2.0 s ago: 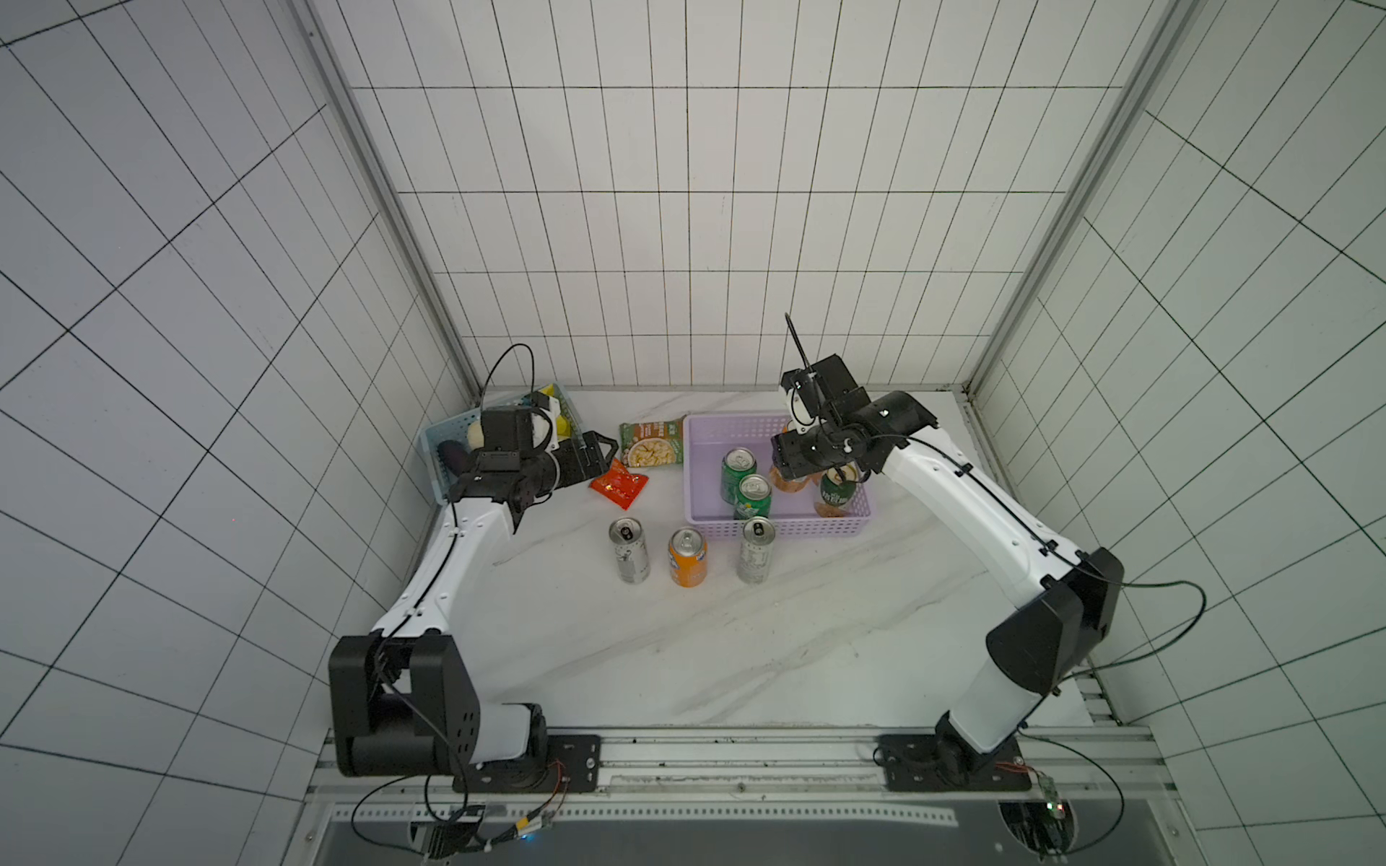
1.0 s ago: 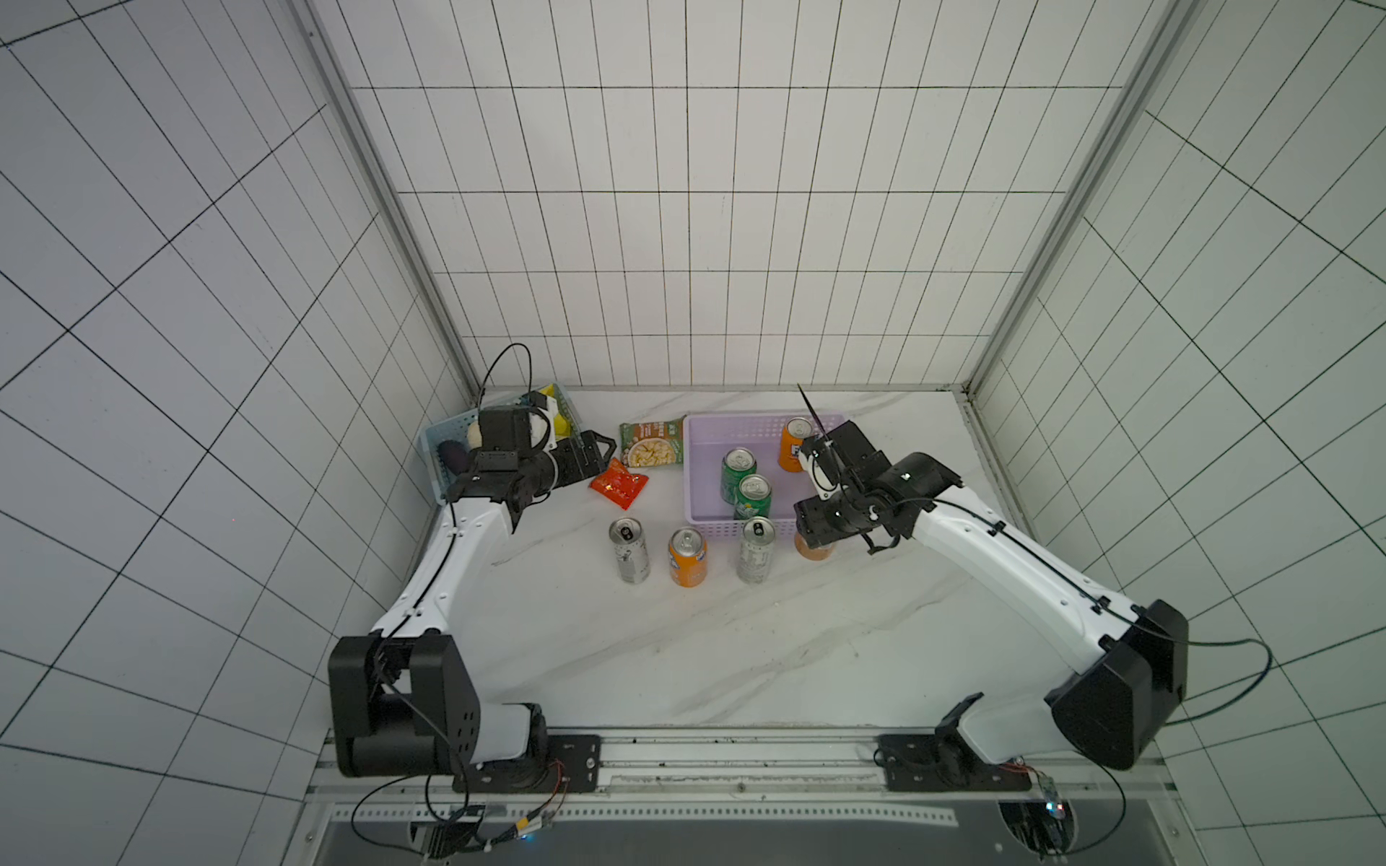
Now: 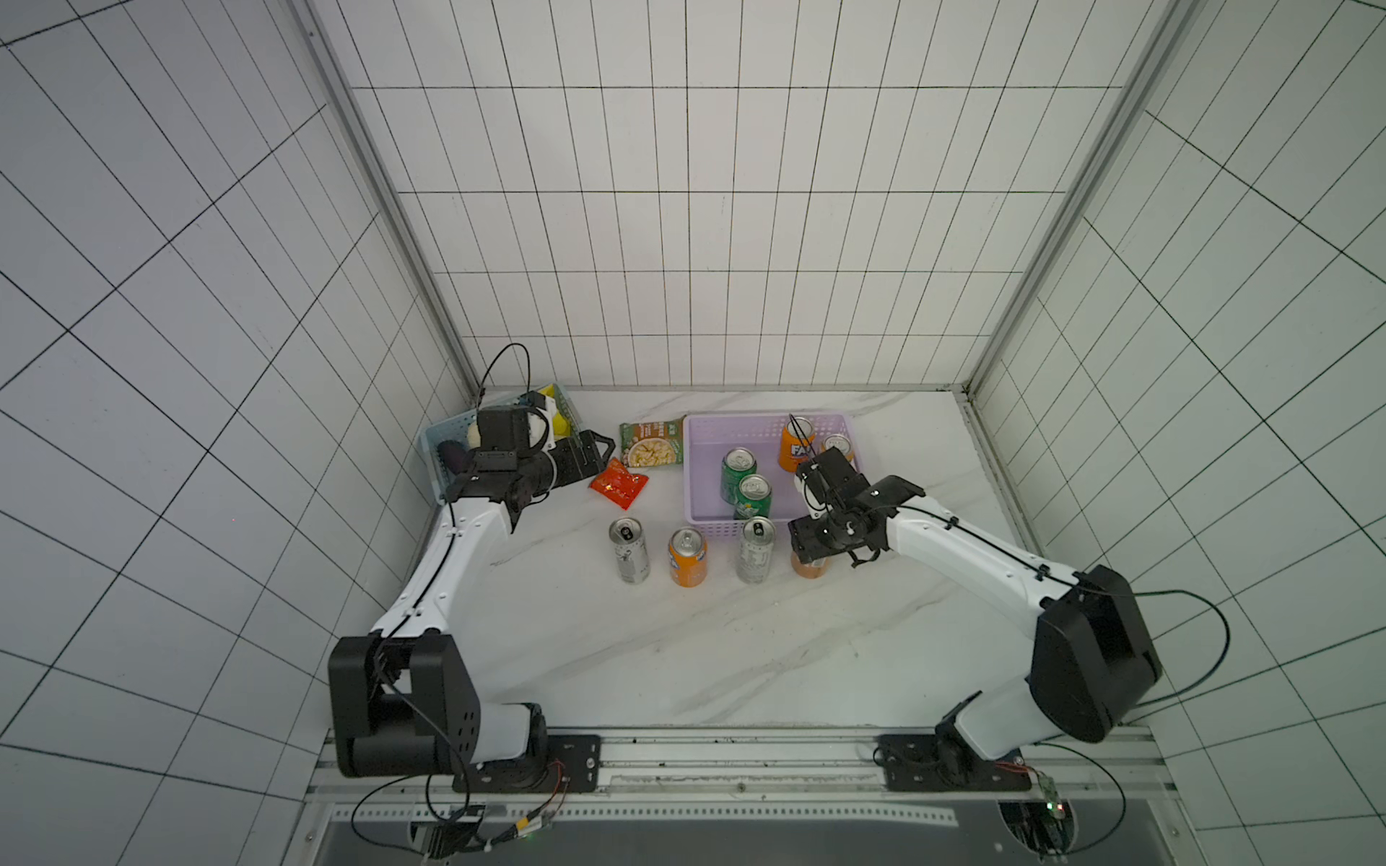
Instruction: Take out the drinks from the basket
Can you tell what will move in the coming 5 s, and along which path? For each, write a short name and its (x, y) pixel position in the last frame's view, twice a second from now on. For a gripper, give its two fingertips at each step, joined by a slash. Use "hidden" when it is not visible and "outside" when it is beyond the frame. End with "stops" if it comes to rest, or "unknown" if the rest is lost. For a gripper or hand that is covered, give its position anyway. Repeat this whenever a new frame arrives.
robot's right gripper: (796, 545)/(832, 535) (795, 550)/(830, 541) (794, 551)/(831, 541) (790, 549)/(838, 536) (798, 514)/(848, 502) (819, 488)/(868, 481) (817, 482)/(862, 476) (816, 487)/(855, 481) (819, 487)/(853, 482) (826, 477)/(861, 472) (842, 470)/(880, 465)

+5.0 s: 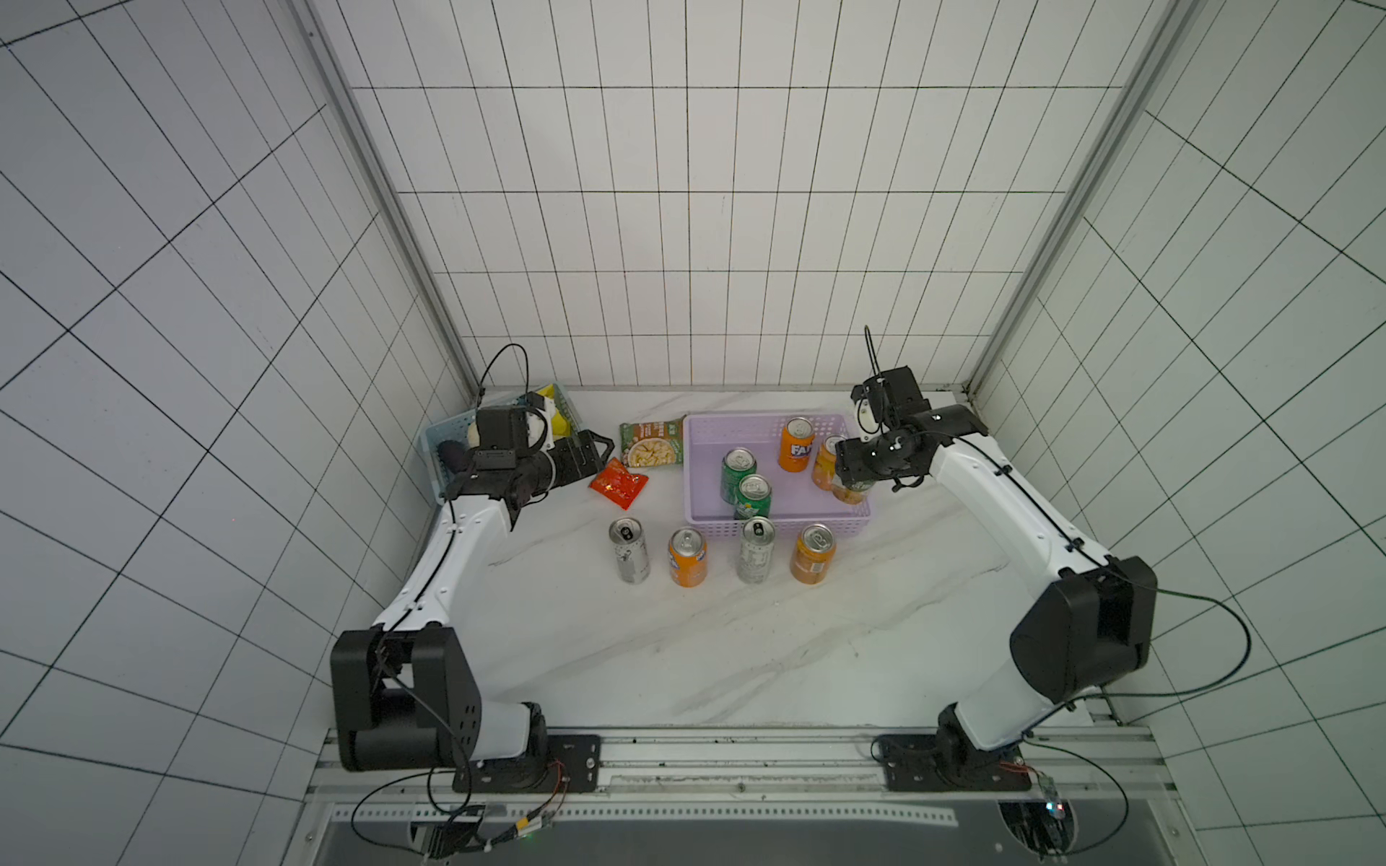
green and gold can: (853, 476) (869, 502) (876, 533) (874, 548) stops
robot's left gripper: (567, 463)/(609, 446) (567, 463)/(609, 447) (567, 464)/(609, 447) (568, 465)/(609, 448) (568, 465)/(609, 448) (568, 465)/(609, 448) (571, 462)/(612, 446) (570, 464)/(612, 448) (593, 455)/(639, 447) (659, 451)/(709, 456) (722, 463)/(770, 481)
robot's right gripper: (841, 469)/(878, 464) (861, 494)/(902, 489) (868, 530)/(909, 525) (860, 542)/(899, 539) (854, 549)/(892, 546) (851, 546)/(895, 544) (859, 528)/(916, 526) (912, 479)/(972, 487) (923, 475)/(982, 486) (934, 469)/(993, 483) (937, 471)/(995, 486)

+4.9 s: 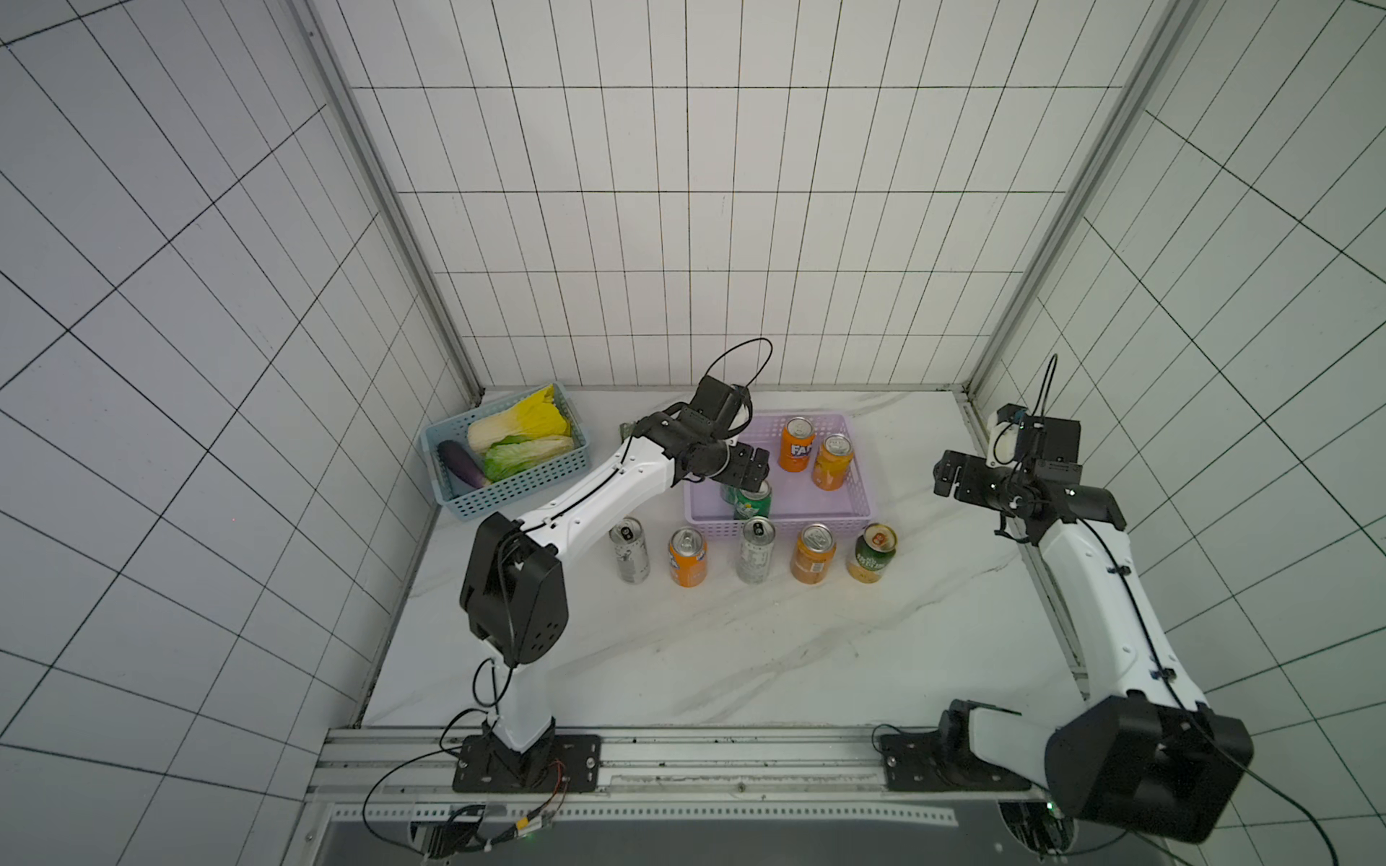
green soda can: (751, 500) (751, 500) (751, 500) (751, 500) (749, 500) (738, 489) (702, 488) (669, 507) (639, 559) (623, 594) (630, 602)
robot's left gripper: (714, 457)/(764, 473) (730, 481)/(777, 503) (739, 480)/(779, 501) (742, 483)/(772, 500) (741, 484)/(770, 500) (728, 464)/(758, 481) (684, 444)/(718, 460) (648, 470)/(684, 489) (611, 529)/(649, 547) (597, 572)/(635, 587) (598, 580)/(637, 587)

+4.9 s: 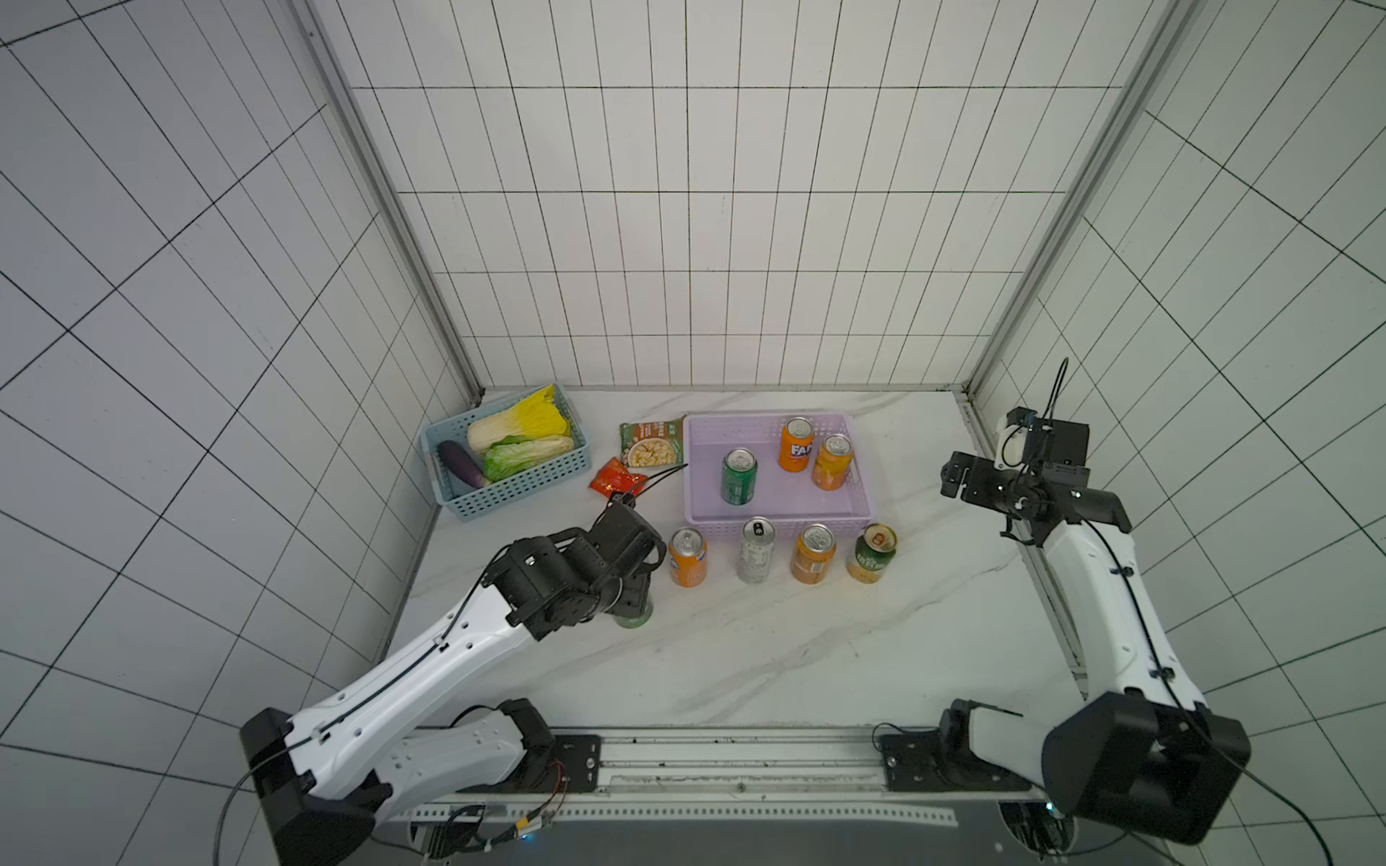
green soda can: (630, 600) (630, 613) (647, 619) stops
robot's left gripper: (601, 576)/(640, 583) (601, 593)/(639, 596) (619, 601)/(656, 605) (630, 599)/(670, 604) (630, 586)/(679, 593) (616, 520)/(677, 534) (642, 457)/(698, 469) (687, 432)/(738, 447) (706, 441)/(753, 457) (718, 451)/(761, 470) (728, 457)/(761, 475)

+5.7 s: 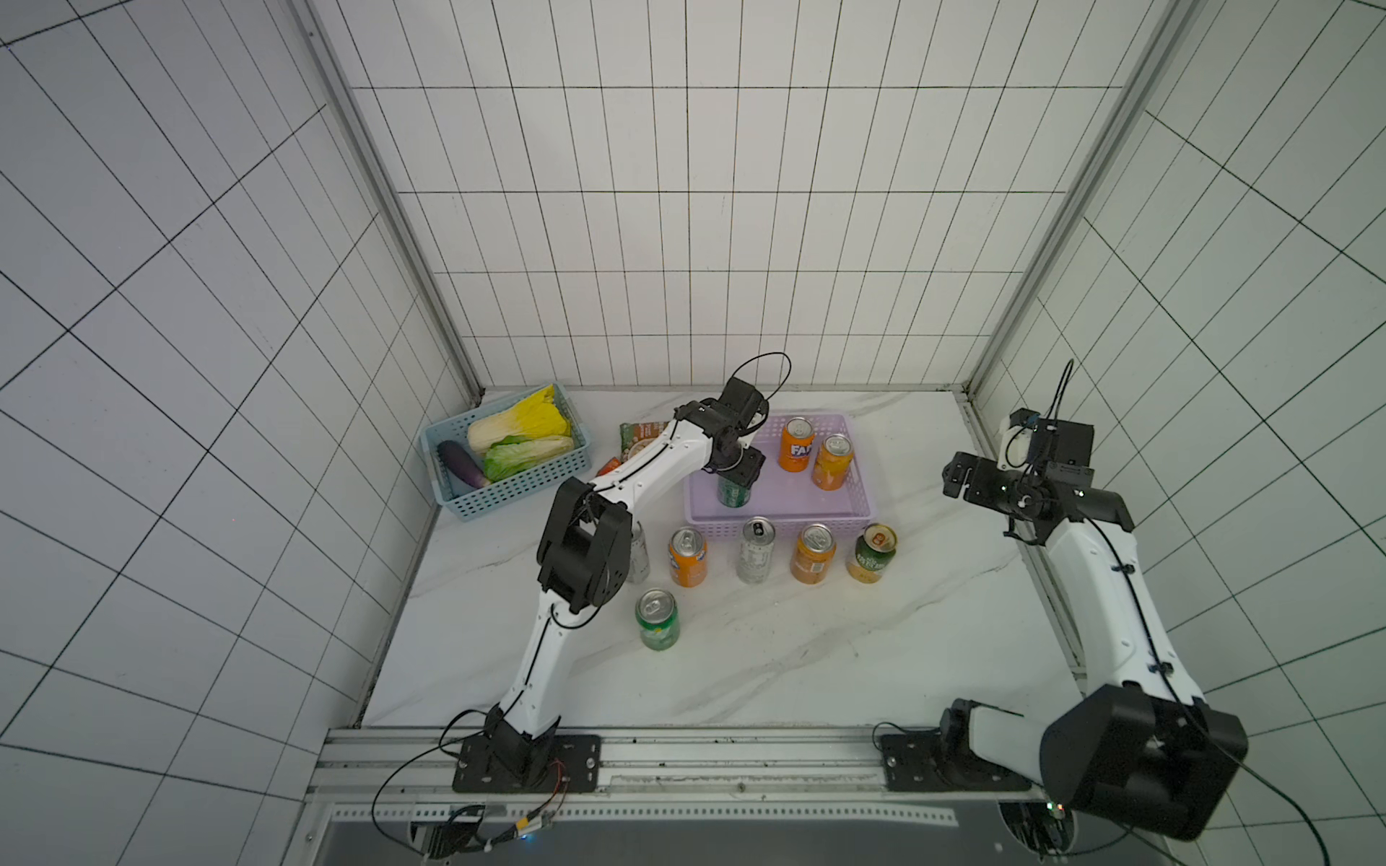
green soda can: (734, 478) (732, 471) (721, 477) (708, 496) hidden hidden hidden hidden hidden hidden hidden
robot's left gripper: (727, 461)/(755, 476) (724, 445)/(755, 461) (706, 446)/(741, 466) (693, 466)/(733, 489) (703, 516)/(740, 542) (712, 551)/(747, 578) (715, 580)/(748, 604) (717, 583)/(750, 605) (716, 586)/(750, 609) (716, 580)/(755, 605) (710, 558)/(759, 586)

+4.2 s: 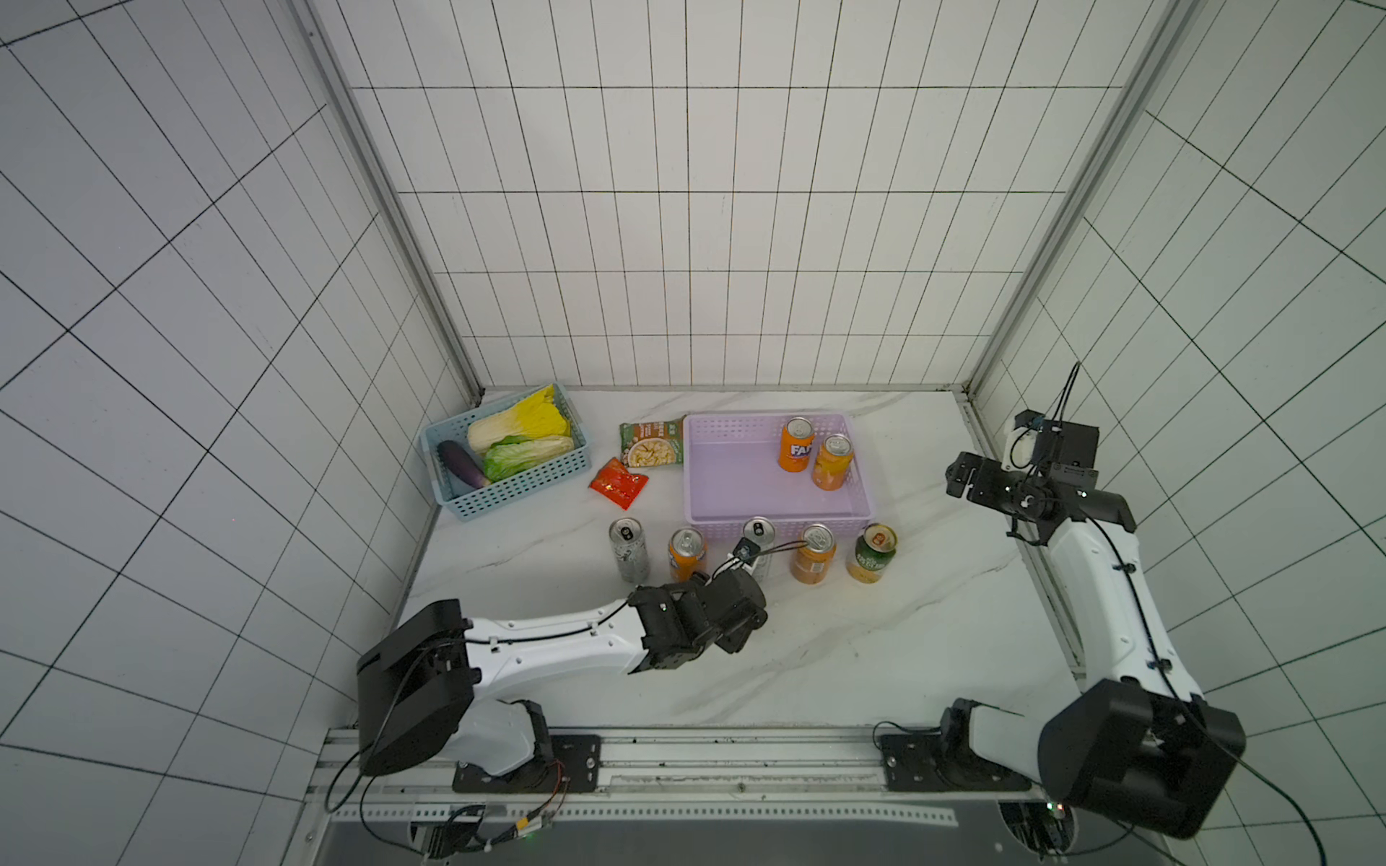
robot's left gripper: (714, 586)/(750, 610) (713, 574)/(755, 600) (706, 546)/(760, 576) (647, 484)/(705, 497) (574, 459)/(629, 456) (558, 469)/(610, 460) (549, 469)/(597, 456) stops
robot's right gripper: (949, 471)/(1006, 490) (948, 471)/(1005, 490) (947, 471)/(1004, 490) (946, 471)/(1002, 490) (945, 471)/(1001, 489) (922, 470)/(971, 489) (836, 440)/(886, 439) (790, 420)/(838, 410) (779, 433)/(823, 420) (777, 442)/(812, 431) (779, 441)/(809, 432)

